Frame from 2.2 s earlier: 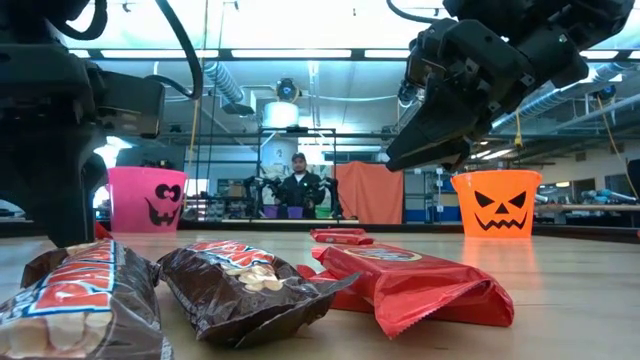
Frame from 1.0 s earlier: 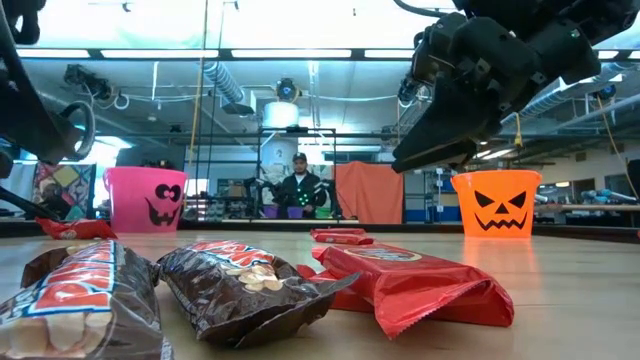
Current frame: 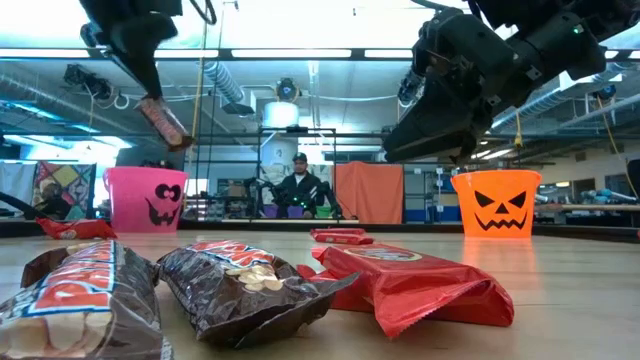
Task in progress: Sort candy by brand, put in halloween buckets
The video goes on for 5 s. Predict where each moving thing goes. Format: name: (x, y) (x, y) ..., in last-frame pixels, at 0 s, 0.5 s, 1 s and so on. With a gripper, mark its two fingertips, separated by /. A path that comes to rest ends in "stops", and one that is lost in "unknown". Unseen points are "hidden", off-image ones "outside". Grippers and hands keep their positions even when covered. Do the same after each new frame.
brown PayDay candy bar: hidden hidden hidden hidden hidden hidden hidden (487, 172) (340, 108) (328, 118) (316, 128)
robot's left gripper: (161, 96)/(161, 97) (151, 104)/(151, 104) (144, 134)/(147, 136) (201, 123)/(209, 120) (255, 113)/(249, 100) (261, 123)/(254, 110) (275, 125)/(273, 111) (280, 133)/(279, 120) (332, 132)/(337, 106) (351, 135)/(362, 98) (352, 146)/(354, 137)
robot's right gripper: (385, 149)/(387, 160) (384, 146)/(386, 158) (390, 152)/(392, 162) (499, 202)/(498, 209) outside outside outside (392, 145)/(393, 145) (335, 88)/(336, 88) (334, 84)/(335, 84) (322, 87)/(328, 91)

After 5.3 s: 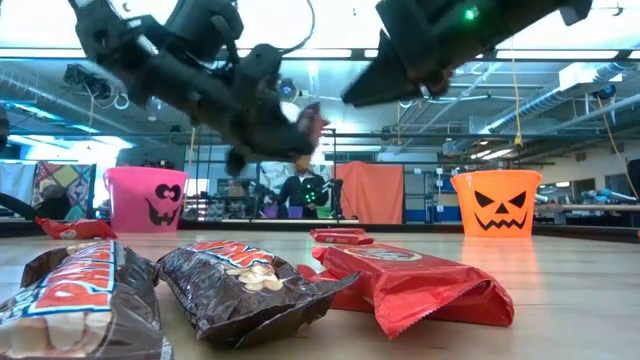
brown PayDay candy bar: (309, 134) (237, 145) (165, 155) hidden hidden hidden hidden hidden hidden hidden hidden
robot's left gripper: (311, 160)/(315, 153) (188, 156)/(195, 155) (156, 150)/(167, 151) (141, 159)/(156, 163) (171, 150)/(183, 147) (212, 114)/(204, 89) (225, 177)/(216, 147) (288, 186)/(284, 158) (299, 191)/(305, 177) (294, 191)/(300, 179) (290, 195)/(295, 184)
robot's right gripper: (345, 103)/(356, 107) (371, 147)/(381, 155) (387, 175)/(397, 178) (413, 207)/(422, 208) (375, 226)/(374, 234) (399, 195)/(381, 220) (541, 258)/(510, 279) outside outside outside outside

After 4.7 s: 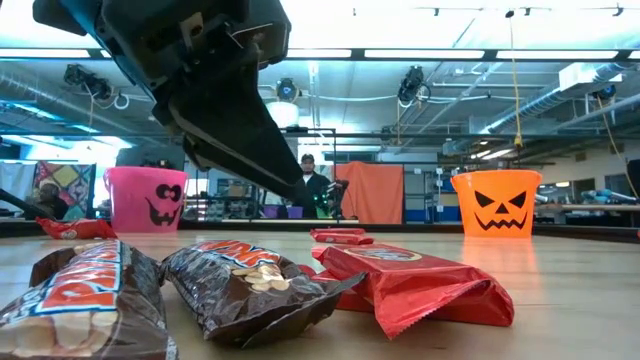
brown PayDay candy bar: hidden hidden hidden (475, 178) (442, 144) (386, 87) (381, 84) (375, 93) (320, 124) (265, 155) (211, 157)
robot's left gripper: (293, 191)/(299, 179) (286, 198)/(291, 188) (285, 199)/(294, 185) (330, 143)/(343, 119) (368, 104)/(390, 65) (380, 106)/(409, 58) (388, 92)/(402, 70) (380, 100)/(390, 88) (343, 111)/(352, 104) (267, 157)/(275, 156) (195, 133)/(203, 135)
robot's right gripper: outside outside outside outside/(637, 269) (433, 112)/(420, 103) (406, 98)/(398, 88) (396, 88)/(390, 77) (385, 92)/(380, 81) (368, 113)/(367, 104) (378, 187)/(377, 175) (343, 172)/(343, 174)

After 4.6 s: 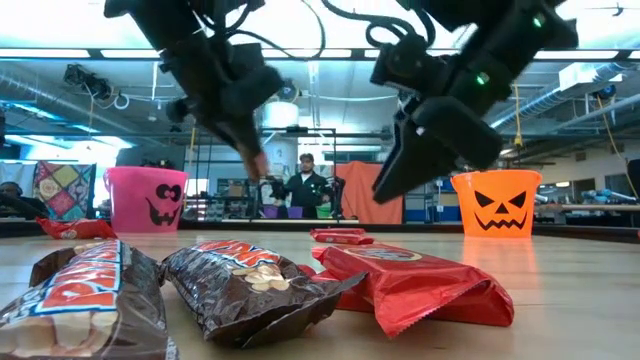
brown PayDay candy bar: (254, 161) (200, 156) (157, 152) hidden hidden hidden hidden hidden hidden hidden hidden
brown PayDay candy bar: (251, 291) (251, 291) (251, 291) (251, 291) (251, 291) (249, 293) (256, 280) (284, 249) (285, 249) (305, 245) (324, 241)
brown PayDay candy bar: (91, 307) (91, 307) (91, 307) (91, 307) (91, 307) (91, 307) (75, 306) (45, 303) stops
robot's left gripper: (250, 154)/(258, 154) (187, 132)/(194, 133) (148, 152)/(157, 154) (140, 162)/(161, 171) (183, 122)/(200, 120) (226, 107)/(237, 91) (218, 143)/(228, 133) (213, 146)/(224, 138) (212, 148)/(223, 141) (210, 170)/(221, 167) (222, 217)/(232, 218)
robot's right gripper: (379, 201)/(376, 192) (341, 168)/(341, 171) (342, 165)/(341, 168) (350, 169)/(345, 171) (389, 49)/(343, 79) (282, 147)/(260, 166) (207, 288)/(212, 264) (271, 180)/(278, 164) (266, 238)/(288, 228) (318, 270)/(326, 249) (323, 268)/(317, 253)

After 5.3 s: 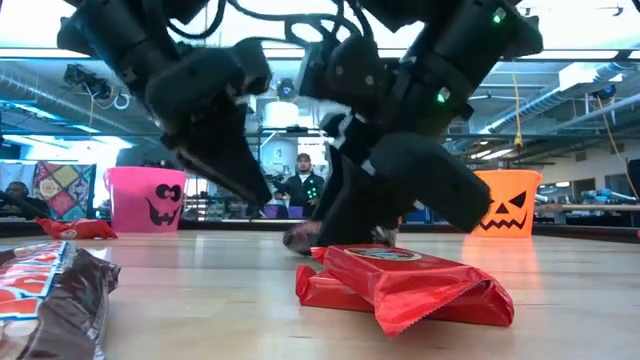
brown PayDay candy bar: (336, 238) (315, 240) (295, 242) (274, 244) (274, 244) (274, 244) (273, 244) (271, 244) (270, 242) (271, 237) (272, 233)
robot's left gripper: (264, 205)/(270, 201) (282, 194)/(288, 184) (294, 181)/(294, 180) (258, 216)/(260, 214) (225, 234)/(229, 230) (234, 227)/(239, 223) (199, 235)/(197, 231) (203, 224)/(204, 218) (213, 219)/(217, 214) (219, 257)/(225, 255) (209, 258)/(214, 257)
robot's right gripper: (319, 247)/(313, 233) (306, 192)/(302, 177) (307, 183)/(304, 167) (326, 233)/(312, 218) (344, 249)/(317, 230) (349, 250)/(325, 238) (329, 238)/(317, 236) (323, 236)/(321, 238) (324, 238)/(326, 240) (319, 264)/(323, 267) (316, 242)/(316, 242)

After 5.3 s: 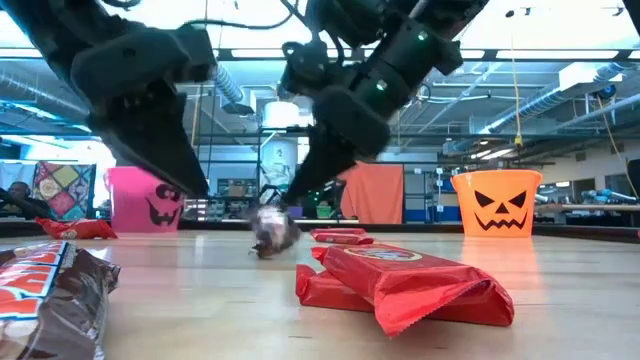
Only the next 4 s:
robot's left gripper: (199, 197)/(205, 194) (214, 191)/(218, 197) (210, 198)/(213, 204) (218, 192)/(226, 197) (265, 187)/(271, 177) (277, 200)/(280, 192) (286, 193)/(286, 185) (287, 191)/(286, 185) (243, 221)/(241, 219)
robot's right gripper: (289, 197)/(289, 197) (264, 142)/(264, 142) (276, 152)/(276, 152) (281, 161)/(281, 161) (280, 159)/(280, 159) (275, 152)/(275, 152) (274, 145)/(274, 145) (285, 145)/(285, 144) (279, 182)/(278, 181)

